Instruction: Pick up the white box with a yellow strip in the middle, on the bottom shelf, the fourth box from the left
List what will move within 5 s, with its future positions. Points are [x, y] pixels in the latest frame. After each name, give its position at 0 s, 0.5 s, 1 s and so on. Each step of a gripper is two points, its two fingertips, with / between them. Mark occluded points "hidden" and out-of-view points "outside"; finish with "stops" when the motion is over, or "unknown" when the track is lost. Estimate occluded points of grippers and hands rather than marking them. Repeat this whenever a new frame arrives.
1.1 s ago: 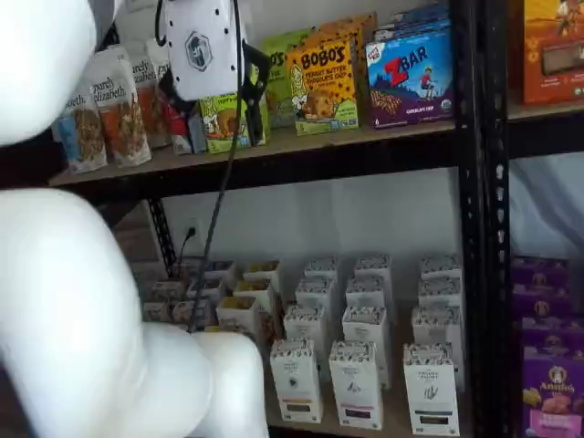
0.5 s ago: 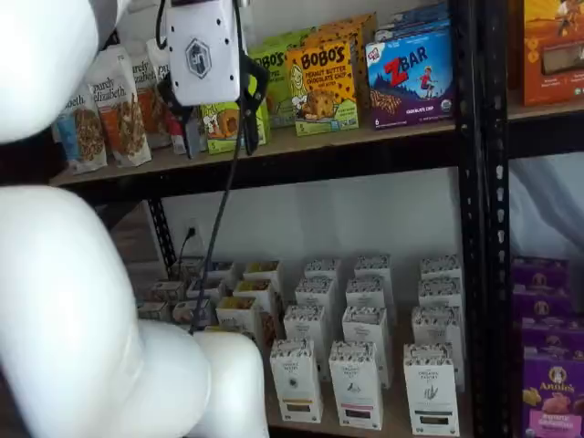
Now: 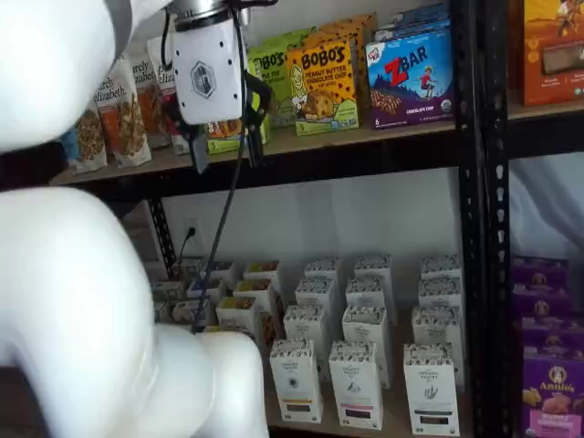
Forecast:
gripper: [203, 160]/[254, 155] [204, 182]/[252, 177] [204, 208]/[248, 203] [204, 235]/[246, 232] [211, 253]/[251, 249] [217, 269]/[255, 266] [221, 283]/[256, 281] [232, 288]/[267, 285] [241, 296]/[274, 293] [245, 304]/[277, 301] [245, 314]/[277, 312]

